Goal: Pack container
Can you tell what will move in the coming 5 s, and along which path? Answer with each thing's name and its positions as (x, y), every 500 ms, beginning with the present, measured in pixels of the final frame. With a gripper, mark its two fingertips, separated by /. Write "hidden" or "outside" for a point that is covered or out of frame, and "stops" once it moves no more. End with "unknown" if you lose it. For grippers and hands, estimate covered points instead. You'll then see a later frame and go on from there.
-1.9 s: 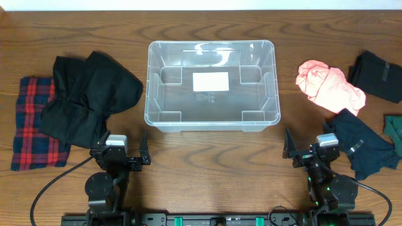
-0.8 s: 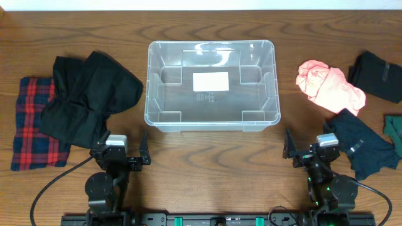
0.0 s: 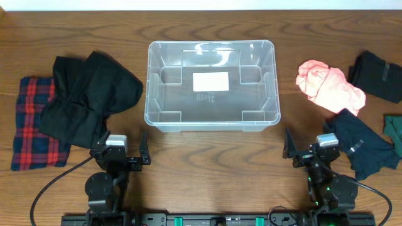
large black garment: (89, 98) (89, 98) (89, 98) (89, 98) (89, 98) (89, 98) (89, 98) (90, 94) (89, 92) (89, 91) (128, 85)
robot's left gripper: (110, 132)/(143, 132) (106, 129)/(138, 126) (100, 95)/(133, 86) (74, 107)/(100, 85) (71, 147)/(83, 119) (82, 156)/(91, 130) (77, 143)/(84, 120) (84, 123)/(85, 122) (75, 101)/(76, 101) (81, 80)/(81, 80) (83, 61)/(83, 61)

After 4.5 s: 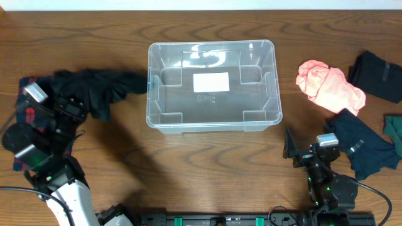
large black garment: (89, 91) (128, 85) (167, 78) (195, 76) (203, 79) (197, 52) (196, 50) (204, 63) (223, 77) (233, 82) (238, 82)
robot's left gripper: (81, 80)/(81, 80) (83, 61)/(83, 61) (150, 70)/(150, 70) (189, 71)/(189, 71) (193, 68)/(194, 68) (185, 14)/(185, 14) (176, 27)/(176, 27) (217, 62)/(218, 63) (230, 73)/(230, 74) (235, 77)/(236, 78) (243, 85)/(243, 85)

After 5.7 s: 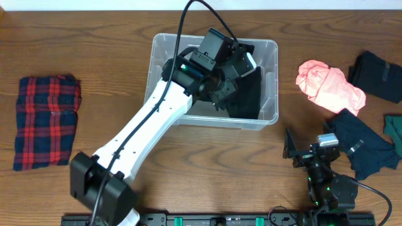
large black garment: (237, 83) (232, 83) (226, 83) (221, 83) (220, 83) stops
robot's left gripper: (226, 81)/(227, 81) (208, 78)/(215, 85) (190, 72)/(206, 85) (187, 62)/(206, 75) (198, 79)/(200, 80) (189, 87)/(189, 87) (162, 57)/(167, 58) (59, 80)/(77, 70) (25, 110)/(38, 92) (37, 124)/(48, 104) (42, 160)/(43, 138)

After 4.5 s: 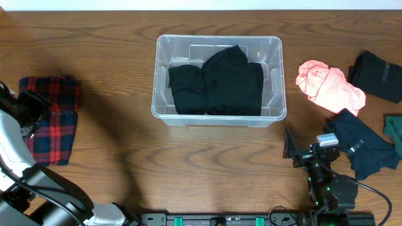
red and navy plaid shirt: (46, 122) (46, 122) (46, 122) (47, 122) (47, 121) (49, 116) (59, 107) (74, 96) (89, 86) (116, 61) (164, 50)
robot's left gripper: (37, 124)/(48, 104) (42, 160)/(43, 138) (50, 179)/(46, 159) (45, 169)/(43, 149) (44, 163)/(44, 147) (44, 147)/(44, 147) (46, 110)/(46, 109) (64, 85)/(64, 85) (61, 58)/(61, 58) (81, 21)/(82, 21) (154, 10)/(155, 10)

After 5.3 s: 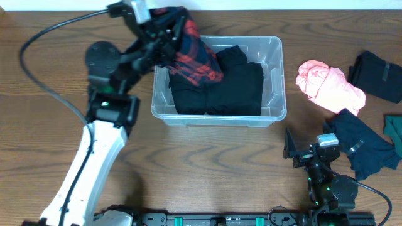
red and navy plaid shirt: (187, 48) (232, 43) (236, 69) (230, 83) (219, 84) (219, 81) (219, 79) (231, 82) (243, 86) (245, 88) (233, 88)
robot's left gripper: (186, 9)/(187, 9) (232, 5)/(232, 5) (247, 43)/(247, 43) (231, 78)/(231, 78) (199, 76)/(199, 76) (182, 61)/(183, 61) (207, 48)/(208, 49) (253, 51)/(253, 52) (272, 53)/(272, 54) (257, 58)/(258, 58) (203, 60)/(213, 69)

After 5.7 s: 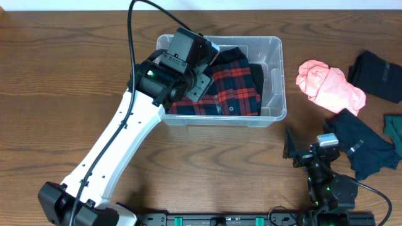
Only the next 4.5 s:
robot's left gripper: (185, 71)/(203, 82) (191, 95)/(193, 96) (192, 89)/(194, 89) (186, 70)/(188, 70) (186, 62)/(187, 63) (229, 80)/(230, 81) (239, 93)/(241, 93) (236, 88)/(239, 90) (147, 67)/(182, 69) (81, 85)/(112, 69)

